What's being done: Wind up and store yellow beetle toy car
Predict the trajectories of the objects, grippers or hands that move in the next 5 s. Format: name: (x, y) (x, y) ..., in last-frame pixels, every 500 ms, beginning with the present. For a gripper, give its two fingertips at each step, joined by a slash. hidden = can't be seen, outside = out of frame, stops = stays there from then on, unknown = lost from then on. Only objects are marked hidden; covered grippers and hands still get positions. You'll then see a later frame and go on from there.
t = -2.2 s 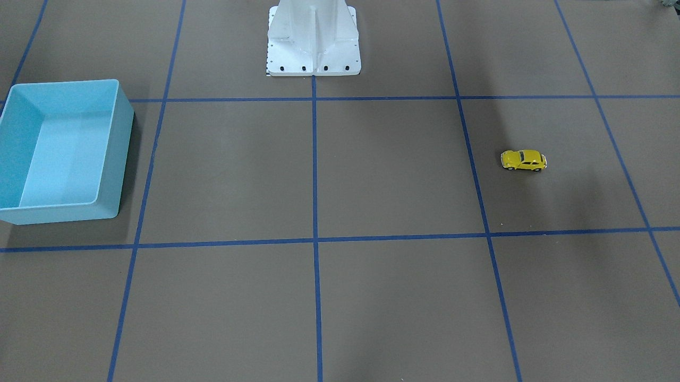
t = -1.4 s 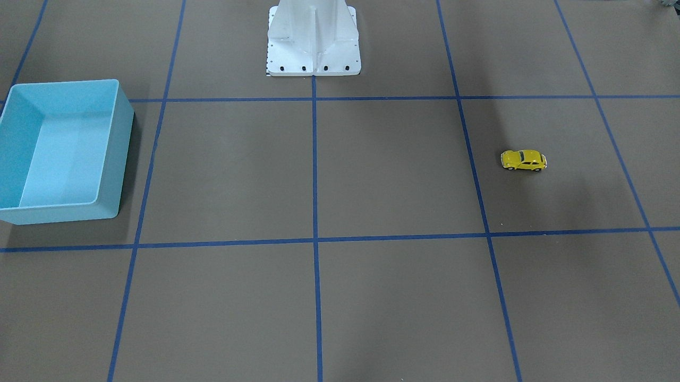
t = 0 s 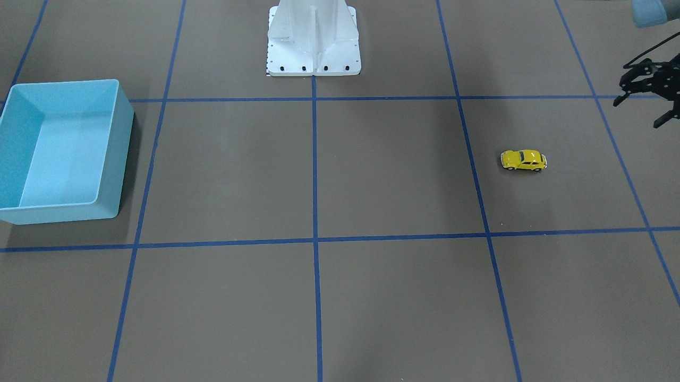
robot's left gripper: (653, 125)/(616, 105) (594, 132)/(566, 105) (575, 139)/(556, 109) (573, 146)/(555, 117) (570, 159)/(552, 130) (561, 163)/(553, 135) (547, 164)/(541, 135) (542, 169)/(536, 140) (539, 173)/(532, 144) (533, 174)/(527, 144) (528, 172)/(524, 143)

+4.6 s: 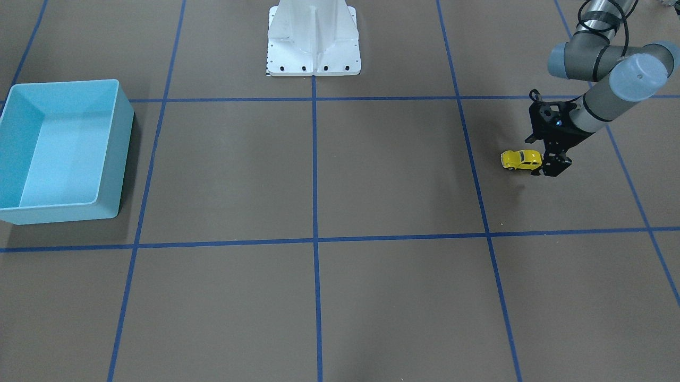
yellow beetle toy car: (524, 160) (522, 158) (521, 157) (503, 155) (471, 154) (438, 153) (427, 154) (431, 156) (435, 158) (442, 158) (449, 158)
robot's left gripper: (532, 173)/(527, 144) (527, 171)/(522, 143) (522, 167)/(519, 149) (516, 165)/(514, 150) (479, 165)/(478, 150) (433, 165)/(433, 150) (424, 163)/(425, 149) (429, 167)/(430, 153) (434, 169)/(434, 154) (442, 167)/(442, 153) (450, 167)/(449, 153)

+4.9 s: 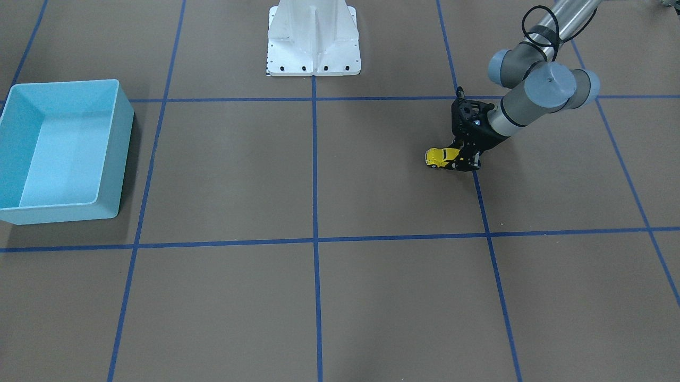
yellow beetle toy car: (447, 158) (454, 157) (462, 157) (469, 156) (467, 157) (427, 153) (328, 144) (212, 135) (169, 131) (164, 130) (158, 129)
robot's left gripper: (447, 167)/(447, 153) (457, 166)/(457, 152) (463, 165)/(463, 151) (468, 165)/(467, 151) (469, 165)/(469, 151) (474, 171)/(472, 143) (480, 173)/(477, 144) (506, 179)/(498, 148) (576, 177)/(557, 145) (646, 167)/(615, 140) outside/(659, 132)

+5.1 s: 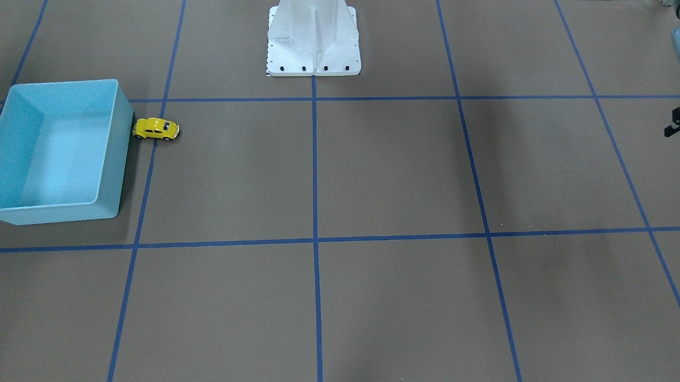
yellow beetle toy car: (156, 128) (156, 128) (156, 128) (156, 128) (156, 128) (156, 128) (156, 128) (156, 128) (157, 131) (158, 135) (144, 137)
robot's left gripper: outside/(666, 134) outside outside outside stops
robot's right gripper: outside outside (36, 143)/outside (117, 126)/(87, 160) (171, 103)/(157, 135) (168, 103)/(158, 131) (162, 105)/(154, 131) (159, 111)/(152, 137) (151, 120)/(146, 143) (162, 126)/(158, 147) (164, 129)/(161, 143)

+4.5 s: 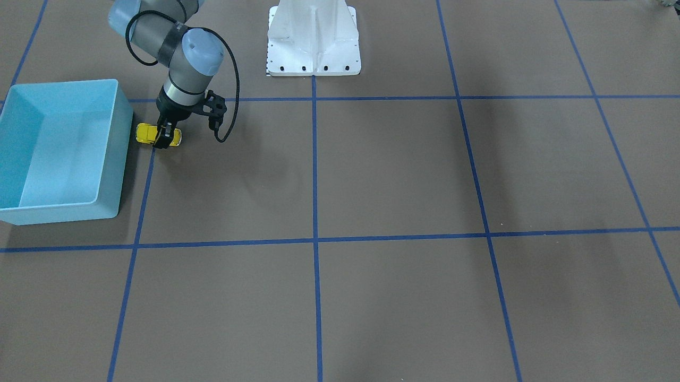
yellow beetle toy car: (158, 135) (144, 137) (131, 139) (117, 141) (104, 149) (92, 156) (83, 161) stops
robot's right gripper: (161, 126)/(157, 147) (164, 129)/(161, 143) (154, 129)/(149, 144) (120, 131)/(112, 148) (76, 122)/(66, 139) (51, 119)/(35, 140) (27, 120)/outside outside outside outside outside

